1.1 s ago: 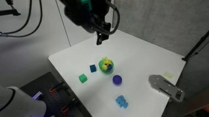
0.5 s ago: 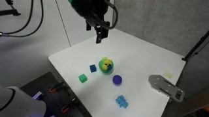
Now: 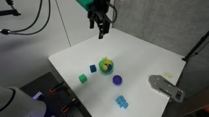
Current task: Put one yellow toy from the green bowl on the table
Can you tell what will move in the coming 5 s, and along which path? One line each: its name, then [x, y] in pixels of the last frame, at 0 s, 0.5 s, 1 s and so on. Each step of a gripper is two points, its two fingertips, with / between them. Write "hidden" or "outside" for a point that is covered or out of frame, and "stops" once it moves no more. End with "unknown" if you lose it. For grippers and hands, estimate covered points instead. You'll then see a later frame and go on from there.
yellow spiky star toy: [108, 62] [108, 62] [108, 62] [108, 62] [108, 62] [108, 62] [108, 62] [104, 60] [99, 57] [96, 59] [94, 63]
gripper: [100, 39]/[92, 29] [107, 44]/[100, 36] [110, 50]/[104, 44] [111, 56]/[106, 50] [111, 61]/[107, 54] [111, 63]/[107, 57] [110, 62]/[108, 60] [109, 58]/[108, 57] [101, 54]/[100, 54] [95, 60]/[95, 60] [93, 63]/[93, 62]

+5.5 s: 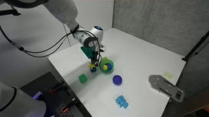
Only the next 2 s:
yellow spiky star toy: [91, 66] [92, 73] [98, 78] stops
gripper: [92, 64]/[92, 63] [95, 65]/[92, 61] [99, 60]/[94, 54] [101, 53]/[95, 47] [101, 46]/[93, 41]

